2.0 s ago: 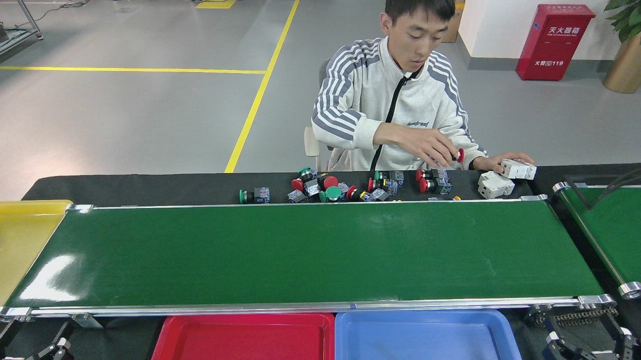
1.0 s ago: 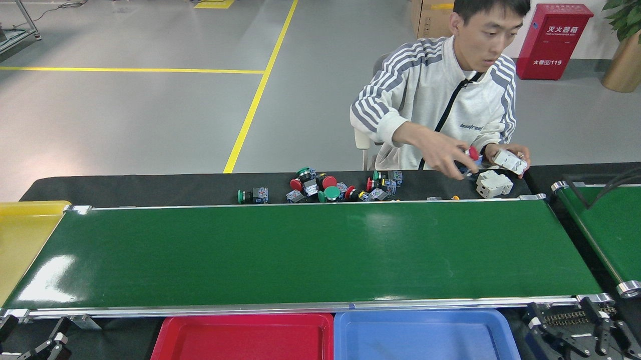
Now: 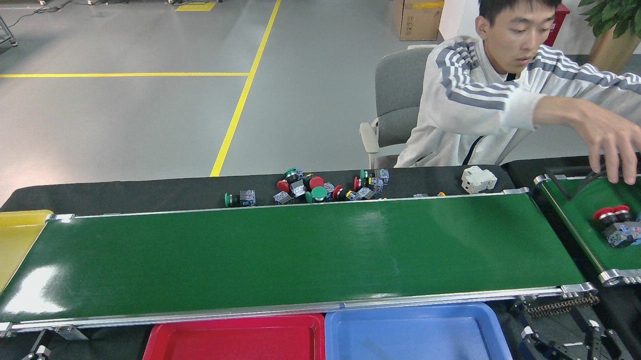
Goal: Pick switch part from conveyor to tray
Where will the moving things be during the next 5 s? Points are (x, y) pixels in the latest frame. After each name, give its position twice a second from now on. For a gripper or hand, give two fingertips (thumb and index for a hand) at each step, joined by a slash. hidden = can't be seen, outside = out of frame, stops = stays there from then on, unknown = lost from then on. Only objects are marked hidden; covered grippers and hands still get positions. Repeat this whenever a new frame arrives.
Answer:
red push button: (616, 228) (570, 242) (534, 250) (516, 253) (497, 254) (475, 253) (454, 252) (367, 285) (276, 345) (264, 350) (266, 350)
red push button: (629, 224) (607, 228) (552, 239) (530, 243) (511, 245) (490, 245) (467, 242) (376, 282) (290, 354) hidden hidden
red push button: hidden (628, 227) (613, 229) (583, 253) (563, 261) (543, 262) (521, 264) (505, 264) (488, 268) (464, 267) (445, 269)
yellow push button: (430, 197) (433, 197) (434, 194) (553, 145) (630, 203) (622, 218) (597, 219) (559, 239) (533, 261) (509, 261) (491, 263)
white circuit breaker with red levers: hidden (638, 218) (629, 221) (613, 225) (577, 234) (545, 239) (523, 240) (508, 242) (492, 245) (468, 244) (451, 246)
white circuit breaker: (479, 180) (482, 181) (484, 181) (487, 182) (488, 182) (488, 182) (488, 182) (491, 184) (498, 186) hidden (640, 241)
red push button: (317, 185) (319, 185) (320, 185) (324, 185) (324, 185) (324, 185) (324, 185) (329, 185) stops
green push button: (374, 176) (377, 177) hidden hidden hidden hidden hidden hidden hidden (608, 239) (562, 252)
yellow push button: hidden hidden hidden hidden hidden hidden hidden hidden (443, 171) (490, 130) hidden
green push button: (296, 175) (300, 175) (301, 175) (305, 175) (306, 175) (306, 175) (306, 175) (310, 175) stops
green push button: (239, 199) (243, 198) (244, 198) (248, 197) (248, 197) (248, 197) (248, 197) (253, 196) stops
hand on the left: (611, 165)/(631, 182) (451, 159)/(447, 172) (394, 165)/(386, 183) (406, 169)/(404, 187) (488, 143)/(503, 150) outside (441, 120)/(422, 135) (391, 173)/(378, 184) (441, 161)/(444, 175) (487, 125)/(492, 139) outside
hand on the right: outside (438, 160)/(444, 171) (432, 183)/(441, 191) (545, 145)/(563, 158) (612, 146)/(632, 156) (530, 150)/(527, 155) (485, 153)/(482, 165) (475, 175)/(484, 186) (486, 184)/(504, 196) outside (511, 158)/(500, 174)
robot's left gripper: outside/(49, 334) (5, 339)/(56, 339) (30, 330)/(80, 331) (41, 326)/(93, 327) (38, 313)/(91, 313) (35, 311)/(87, 310) (35, 311)/(87, 309) (38, 309)/(89, 308) (49, 314)/(97, 315) (49, 310)/(97, 311) (49, 305)/(98, 306)
robot's right gripper: (575, 311)/(527, 315) (582, 308)/(534, 312) (582, 309)/(534, 312) (576, 284)/(530, 286) (541, 267)/(499, 269) (503, 258)/(465, 263) (463, 252)/(459, 254) (344, 265)/(328, 291) (337, 297)/(315, 340) (542, 324)/(492, 320) (497, 291)/(451, 291)

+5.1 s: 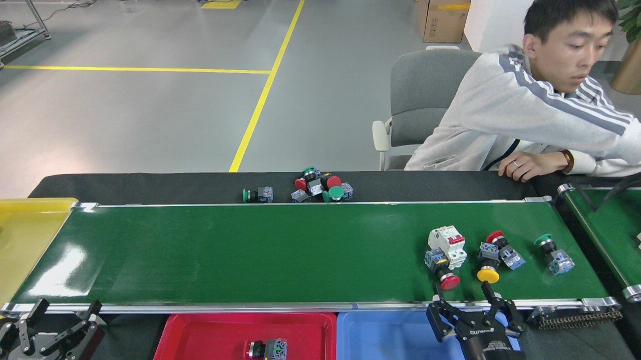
red push button: (442, 269) (422, 269) (371, 266) hidden hidden hidden hidden hidden hidden hidden hidden
yellow push button: (488, 263) (471, 264) (450, 264) (437, 267) (404, 264) (388, 264) (376, 260) (351, 266) (290, 303) (274, 324) (273, 328)
white circuit breaker with red levers: (448, 246) (425, 242) (405, 242) (394, 243) (362, 242) (347, 242) (329, 241) (309, 241) (287, 241) (262, 242) (242, 241)
white circuit breaker: (640, 241) (632, 246) (603, 252) (598, 265) (563, 259) (548, 262) (530, 265) (508, 264) (485, 263) (459, 260) (435, 259)
red push button: (334, 185) (337, 185) (338, 185) (339, 161) (461, 118) hidden hidden hidden hidden (598, 246) (561, 259)
green push button: (554, 254) (537, 257) (517, 257) (506, 261) (472, 256) (456, 258) (438, 259) (417, 258) (394, 257) (368, 256) (346, 256)
yellow push button: hidden hidden hidden hidden (637, 231) (618, 244) (580, 259) (553, 260) (530, 259) (504, 257) (480, 255)
green push button: (314, 175) (318, 175) (319, 175) (330, 160) (458, 132) (639, 152) hidden (627, 248) (592, 268) (560, 268) (536, 266)
green push button: (257, 195) (262, 194) (262, 194) (272, 192) (261, 194) (266, 193) (270, 192) (269, 192) (267, 193) (286, 196) (350, 196)
hand on the left: outside (404, 120)/(392, 131) (339, 172)/(325, 186) (351, 160)/(329, 172) (458, 107)/(471, 129) (636, 150)/(640, 170) outside (539, 132)/(547, 150) (412, 142)/(402, 150) (347, 186)/(314, 188) (382, 196)/(357, 199)
hand on the right: (511, 158)/(500, 174) (504, 158)/(493, 169) (348, 178)/(357, 197) (372, 181)/(380, 198) (556, 144)/(572, 150) outside outside outside outside (501, 168)/(506, 177) (482, 177)/(490, 183)
robot's left gripper: (49, 303)/(98, 305) (53, 300)/(101, 302) (53, 295)/(101, 297) (59, 295)/(107, 298) (54, 299)/(102, 302) (57, 298)/(105, 302) (61, 293)/(109, 297) (63, 293)/(110, 298) (97, 280)/(141, 290) (217, 249)/(258, 264) (229, 246)/(268, 258)
robot's right gripper: (484, 284)/(440, 286) (420, 263)/(412, 264) (365, 263)/(364, 263) (302, 299)/(264, 335) (488, 319)/(439, 315) (422, 279)/(377, 279) (389, 256)/(370, 256) (367, 246)/(366, 246) (301, 300)/(263, 332) (456, 297)/(412, 298) (463, 282)/(419, 278)

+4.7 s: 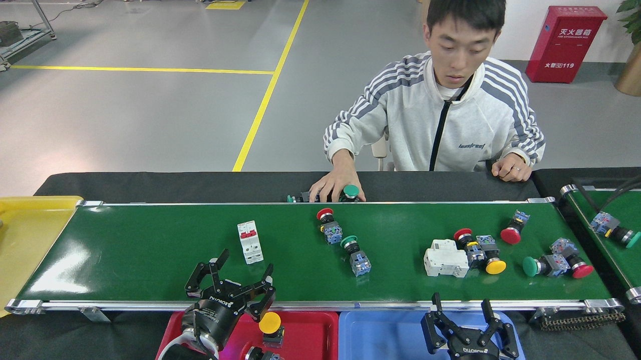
white circuit breaker with red levers: (249, 242) (235, 240) (226, 243) (234, 260) (223, 266) (219, 273) (315, 324) hidden hidden hidden hidden
white circuit breaker: (446, 259) (427, 260) (408, 258) (389, 248) (388, 224) (445, 239) (507, 311) (491, 340) stops
red push button: (571, 258) (552, 259) (534, 261) (518, 263) (498, 263) (475, 263) (451, 261) (429, 260) (408, 260) (387, 259) (364, 258)
green push button: (356, 256) (337, 256) (319, 256) (302, 254) (283, 253) (262, 252) (237, 254) (217, 255) (197, 253) (177, 251) (157, 251)
yellow push button: (491, 255) (472, 256) (453, 256) (437, 257) (422, 257) (405, 256) (384, 255) (363, 255) (342, 254) (321, 253) (300, 252)
green push button: (546, 266) (527, 267) (508, 268) (492, 270) (473, 270) (451, 270) (425, 268) (403, 267) (381, 267) (360, 266) (335, 256)
green push button: (302, 198) (390, 195) (487, 204) (593, 252) (583, 269) (559, 269) (532, 267) (510, 264) (488, 265) (467, 265) (445, 264)
hand on the left: (363, 199)/(335, 201) (398, 193)/(376, 198) (427, 189)/(410, 195) (441, 179)/(427, 189) (508, 162)/(512, 174) (570, 180)/(588, 185) (555, 154)/(563, 162) (533, 142)/(541, 147) (526, 148)/(534, 152) (523, 150)/(531, 153) (522, 149)/(529, 152)
hand on the right: (495, 171)/(501, 178) (472, 182)/(482, 188) (478, 198)/(494, 206) (547, 213)/(567, 225) (496, 175)/(495, 183) (500, 175)/(493, 182) (495, 167)/(487, 174) (506, 162)/(498, 170) (513, 164)/(506, 171) stops
robot's left gripper: (231, 254)/(271, 268) (225, 240)/(262, 249) (233, 241)/(233, 241) (243, 266)/(244, 266) (230, 267)/(231, 268) (210, 265)/(210, 265) (328, 327)/(330, 330) (370, 344)/outside (196, 274)/(238, 291) (101, 290)/(148, 296) (115, 271)/(158, 274)
robot's right gripper: (485, 302)/(439, 295) (444, 274)/(401, 273) (437, 271)/(395, 272) (406, 247)/(378, 248) (386, 241)/(385, 241) (459, 243)/(458, 244) (534, 324)/(510, 339) (539, 333)/(500, 341) (512, 299)/(470, 300) (436, 268)/(394, 273) (387, 255)/(347, 264)

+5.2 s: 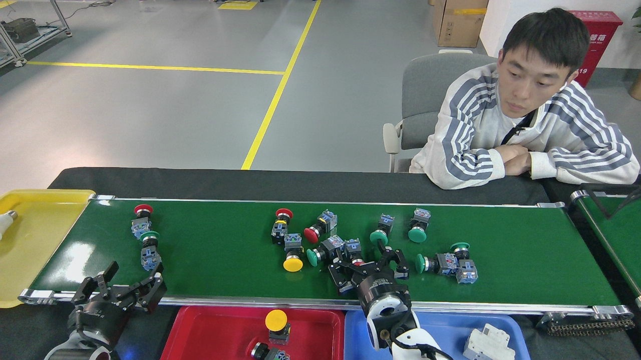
red push button: (269, 355) (269, 355) (269, 355) (269, 355) (267, 356) (259, 358) stops
white circuit breaker: (489, 344) (489, 344) (490, 345) (491, 345) (488, 346) (478, 341) stops
red push button: (356, 258) (329, 270) (282, 314) (308, 331) (316, 337) (309, 339) stops
green push button: (150, 251) (152, 262) (180, 289) (202, 326) (205, 340) (196, 347) stops
yellow push button: (292, 252) (273, 252) (253, 251) (232, 251) (210, 252) (179, 257) (148, 260) (138, 269) (197, 322) hidden hidden
green push button: (325, 250) (307, 247) (287, 246) (267, 245) (245, 247) (214, 250) (186, 253) (170, 251) (165, 252) (147, 253) (127, 253)
green push button: (437, 264) (416, 263) (395, 263) (373, 263) (351, 263) (321, 263) (291, 264) (269, 264) (249, 265) (228, 266) (207, 266)
hand on the left: (521, 149)/(528, 152) (521, 149)/(528, 152) (523, 150)/(530, 153) (523, 150)/(530, 153) (519, 148)/(526, 151) (506, 145)/(513, 148) (495, 143)/(502, 146) (492, 142)/(499, 145) (495, 143)/(502, 146) stops
hand on the right: (511, 164)/(504, 171) (511, 164)/(504, 171) (513, 165)/(506, 172) (513, 165)/(506, 172) (510, 163)/(503, 170) (499, 160)/(492, 167) (488, 157)/(481, 164) (485, 156)/(478, 163) (488, 157)/(481, 164) stops
robot's left gripper: (120, 265)/(161, 267) (137, 255)/(144, 255) (172, 276)/(184, 282) (181, 317)/(217, 343) (98, 316)/(144, 326) (130, 285)/(172, 295) (117, 263)/(158, 266) (133, 256)/(140, 255) (190, 292)/(198, 297) (202, 325)/(234, 355) (60, 323)/(107, 327)
robot's right gripper: (372, 242)/(345, 249) (343, 237)/(342, 237) (298, 302)/(261, 337) (404, 259)/(360, 274) (540, 304)/(489, 295) (552, 301)/(504, 299) (543, 302)/(496, 302) (535, 307)/(490, 309) (537, 312)/(492, 313) (546, 306)/(499, 307) (544, 303)/(498, 306)

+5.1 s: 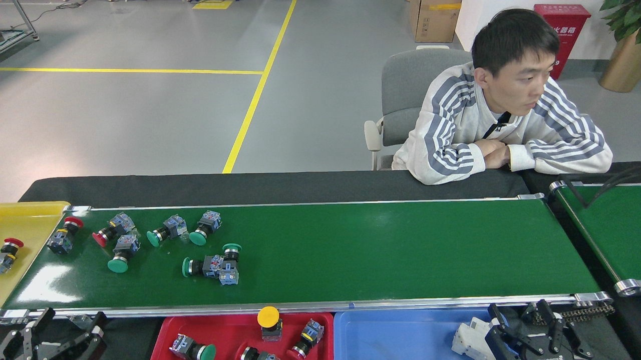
green push button: (192, 349) (187, 350) (183, 352) (187, 350) (193, 347) (188, 349) (183, 351) stops
green push button: (123, 253) (98, 257) (84, 257) (101, 248) (167, 272) (229, 343) stops
green push button: (203, 266) (175, 270) (150, 272) (144, 271) (171, 268) (150, 267) (130, 267) (108, 269) (86, 274) (103, 284) (168, 327)
hand on the left: (499, 143)/(506, 146) (489, 142)/(496, 145) (483, 140)/(490, 143) (489, 141)/(496, 144) (496, 139)/(503, 143) (461, 117)/(470, 127) (354, 137)/(361, 142) (186, 146)/(177, 152) (46, 196)/(5, 203) (43, 221)/(24, 230) (111, 165)/(89, 173)
hand on the right: (492, 158)/(485, 165) (483, 156)/(476, 163) (477, 154)/(470, 161) (483, 155)/(476, 162) (492, 162)/(488, 169) (491, 178)/(499, 186) (490, 167)/(501, 184) (476, 164)/(500, 186) (397, 187)/(419, 197) (359, 185)/(380, 193) (246, 170)/(270, 177)
robot's left gripper: (57, 317)/(104, 321) (77, 274)/(116, 278) (88, 256)/(108, 254) (104, 250)/(107, 250) (165, 278)/(171, 282) (177, 318)/(207, 354) (57, 327)/(103, 335) (59, 286)/(99, 299) (67, 272)/(105, 278) (110, 274)/(114, 275) (162, 319)/(188, 354)
robot's right gripper: (544, 303)/(497, 306) (536, 298)/(490, 305) (530, 299)/(485, 307) (538, 300)/(493, 307) (544, 302)/(498, 308) (549, 306)/(503, 310) (553, 310)/(506, 313) (553, 310)/(506, 313) (553, 310)/(506, 313) (552, 309)/(506, 313) (560, 310)/(513, 313)

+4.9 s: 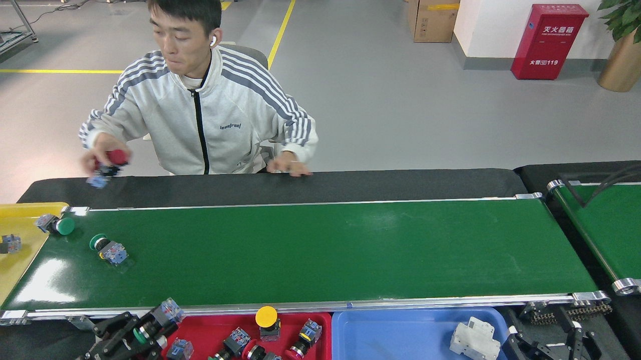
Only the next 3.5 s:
green push button: (157, 321) (205, 347) stops
hand on the left: (126, 158)/(108, 165) (55, 190)/(17, 202) (36, 238)/(4, 254) (73, 180)/(52, 191) (96, 210)/(82, 219) (33, 242)/(20, 245) (127, 190)/(112, 193) (148, 208)/(117, 209)
hand on the right: (269, 169)/(295, 175) (162, 175)/(177, 186) (143, 188)/(157, 201) (151, 180)/(160, 195) (139, 174)/(145, 190) (144, 187)/(156, 204) (208, 189)/(220, 201) (236, 187)/(247, 198)
robot's left gripper: (154, 308)/(179, 340) (143, 319)/(174, 347) (49, 333)/(98, 338) (41, 322)/(90, 325) (28, 317)/(79, 321) (22, 314)/(73, 315) (22, 314)/(73, 314) (12, 315)/(64, 314)
robot's right gripper: (560, 311)/(513, 313) (560, 311)/(513, 313) (567, 312)/(519, 309) (535, 294)/(489, 296) (510, 296)/(468, 306) (510, 295)/(468, 304) (500, 296)/(458, 306) (512, 298)/(467, 305)

